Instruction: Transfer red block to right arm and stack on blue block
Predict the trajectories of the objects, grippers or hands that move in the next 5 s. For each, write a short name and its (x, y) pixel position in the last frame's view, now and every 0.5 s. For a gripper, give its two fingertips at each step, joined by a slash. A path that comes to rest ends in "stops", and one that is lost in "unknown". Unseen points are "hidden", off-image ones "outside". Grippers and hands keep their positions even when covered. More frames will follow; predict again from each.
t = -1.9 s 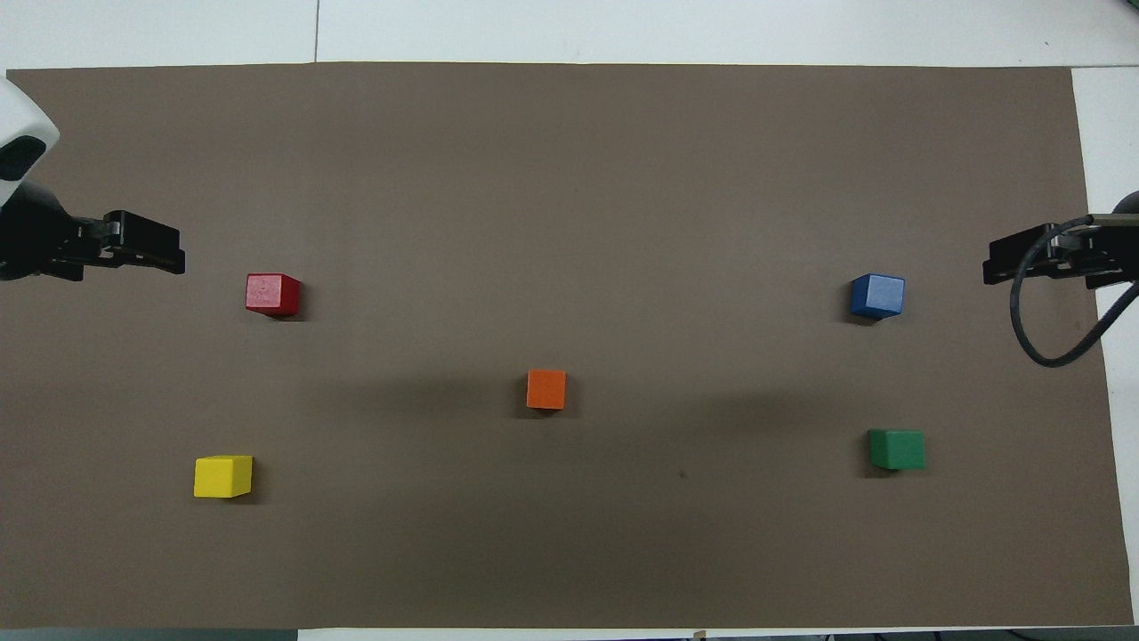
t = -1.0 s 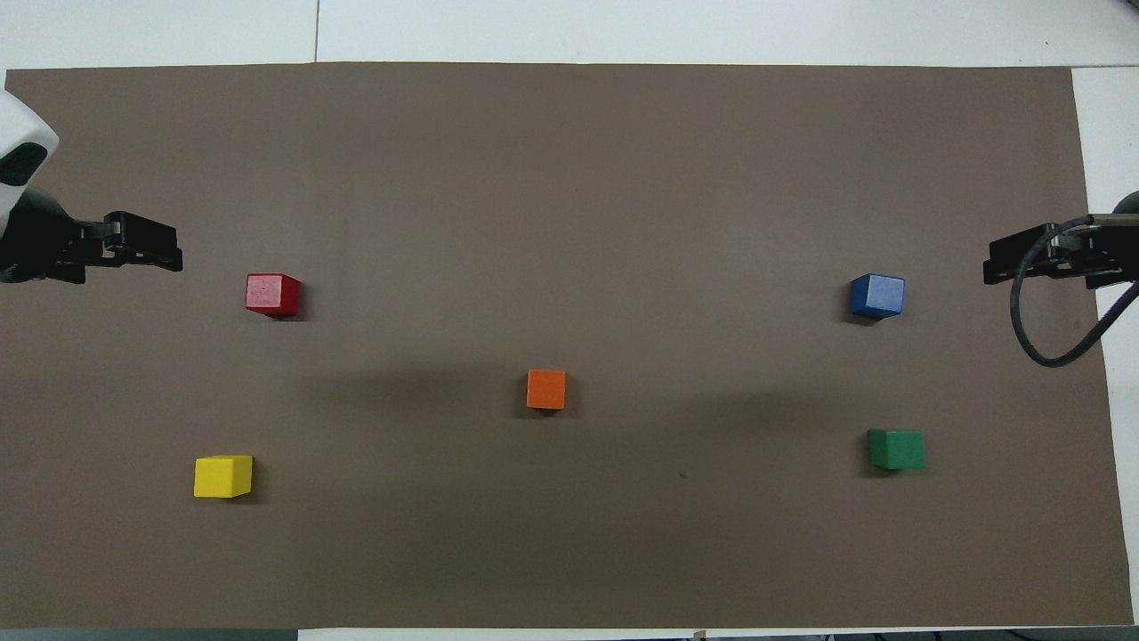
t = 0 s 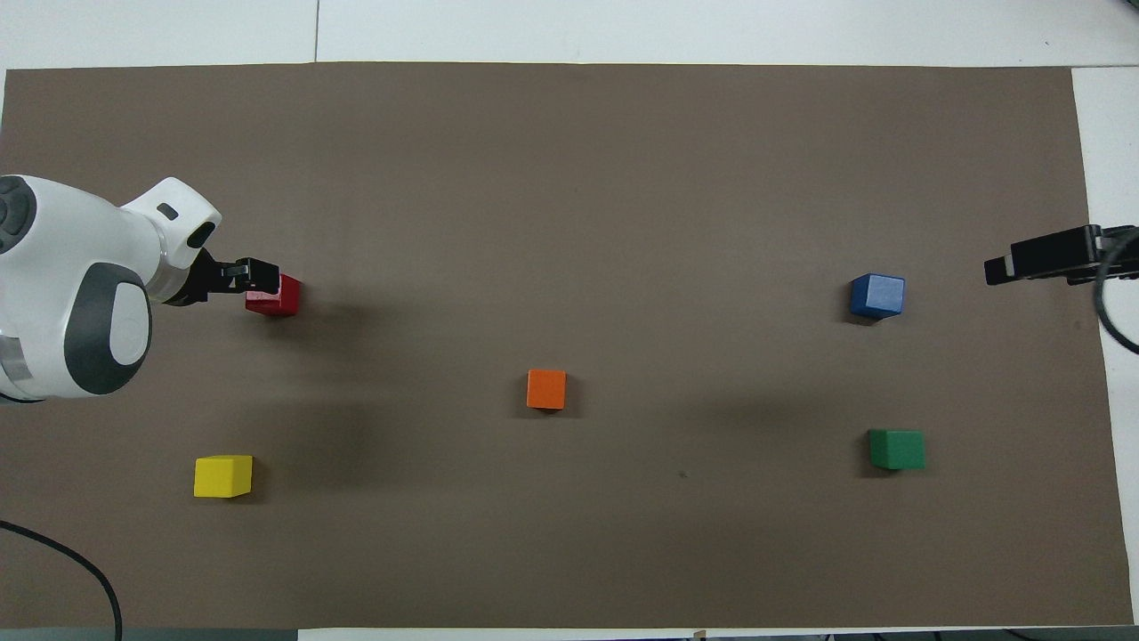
red block: (272, 294) (272, 294) (272, 294) (275, 292) (280, 273) (420, 241) (568, 221) (636, 263) (668, 283) stops
robot's left gripper: (270, 283)/(205, 291) (293, 291)/(231, 295) (297, 291)/(236, 295) (295, 285)/(261, 297) (305, 240)/(278, 274) (438, 209)/(431, 266) (571, 190)/(581, 252) (676, 239)/(694, 295) (664, 255)/(681, 309) stops
robot's right gripper: (1069, 273)/(992, 273) (916, 307)/(919, 292) (812, 262)/(882, 230) (726, 253)/(813, 220) (706, 268)/(789, 240) (697, 272)/(778, 247) (694, 273)/(774, 248) (646, 286)/(716, 265) (646, 284)/(715, 263) (641, 283)/(707, 262) (640, 275)/(679, 262)

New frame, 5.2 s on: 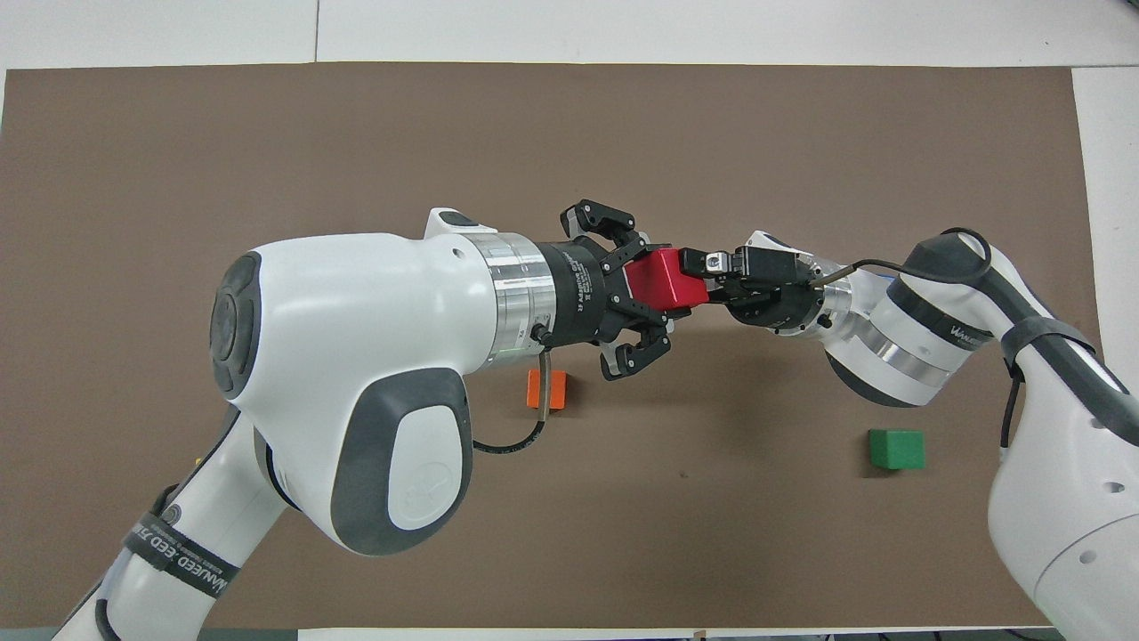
red block: (666, 280) (665, 272) (705, 265) (829, 267) (980, 238) (1002, 199) (914, 231) (909, 244) (908, 267) (904, 276) (900, 283)
robot's left gripper: (663, 250)/(680, 304) (622, 245)/(647, 339) (405, 230)/(422, 322) (230, 253)/(215, 334) (161, 274)/(101, 328) (170, 237)/(90, 263) (210, 266)/(130, 287) (182, 296)/(93, 325) (158, 319)/(67, 350) (164, 322)/(73, 348) (170, 330)/(80, 355)
robot's right gripper: (640, 275)/(679, 261) (640, 258)/(675, 246) (684, 247)/(695, 231) (903, 241)/(878, 238) (1092, 171)/(1037, 178) (986, 172)/(941, 174) (934, 214)/(894, 214) (920, 240)/(880, 239) (927, 250)/(888, 248) (928, 262)/(890, 256) (926, 267)/(889, 261)

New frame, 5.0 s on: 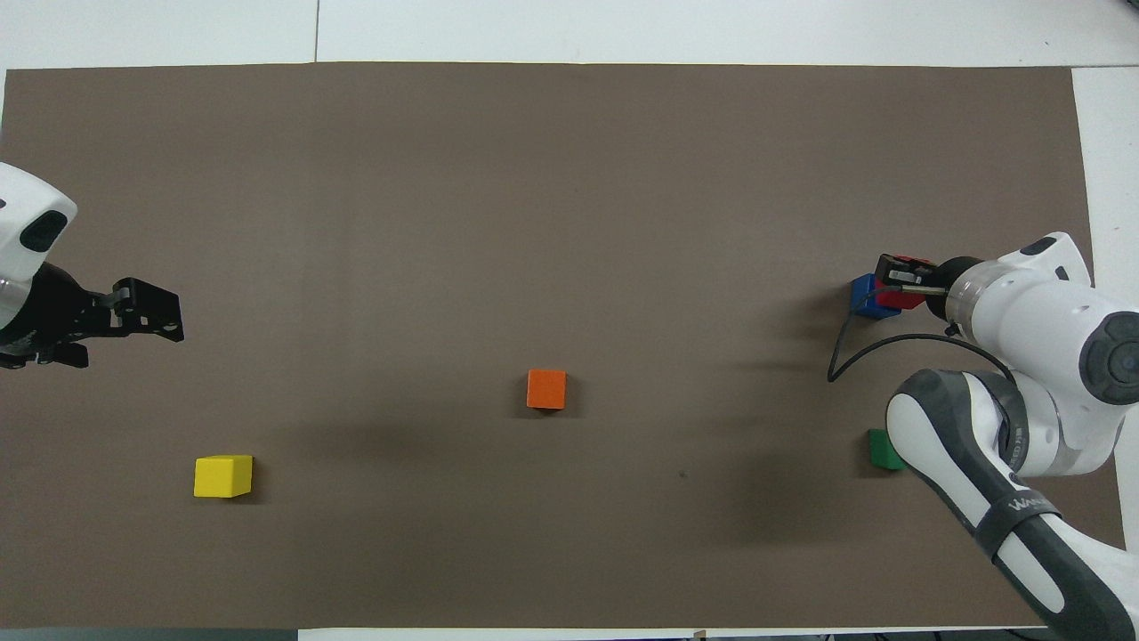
robot's right gripper: (926, 267)/(889, 261) (925, 272)/(888, 264) (926, 276)/(889, 268) (928, 279)/(891, 269) (938, 278)/(901, 268) (936, 274)/(899, 264) (927, 269)/(890, 261) (923, 269)/(886, 260) (929, 271)/(882, 260) (943, 276)/(879, 260) (979, 290)/(905, 279)

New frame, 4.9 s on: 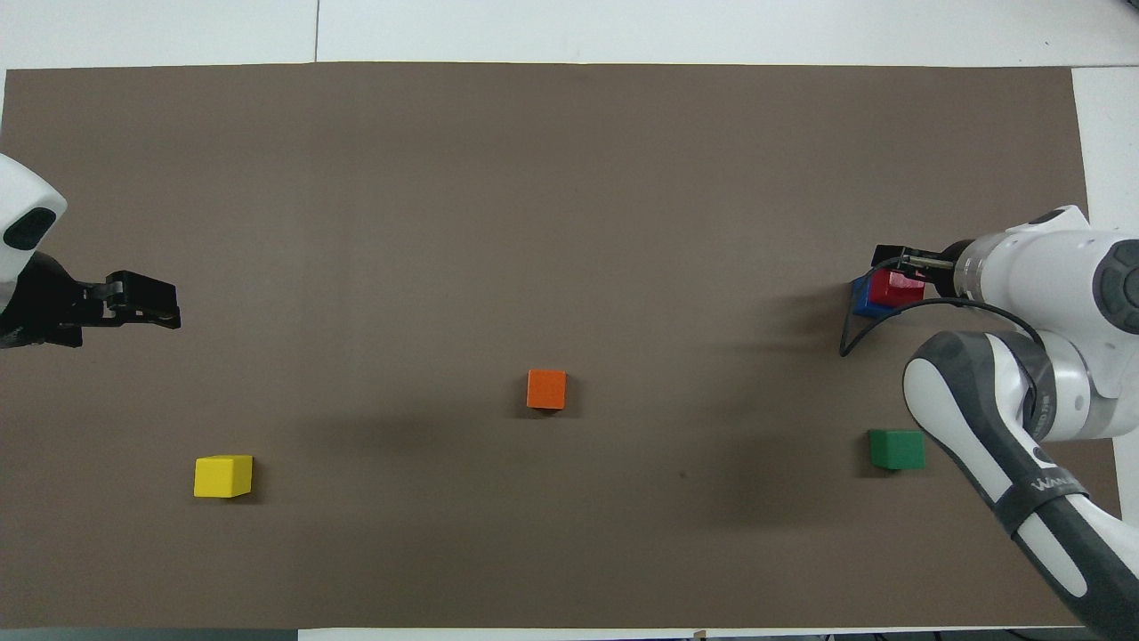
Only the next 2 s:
robot's right gripper: (969, 286)/(898, 271) (1038, 325)/(952, 325) (1090, 311)/(995, 309) (1096, 297)/(1002, 294) (1099, 295)/(1004, 292)

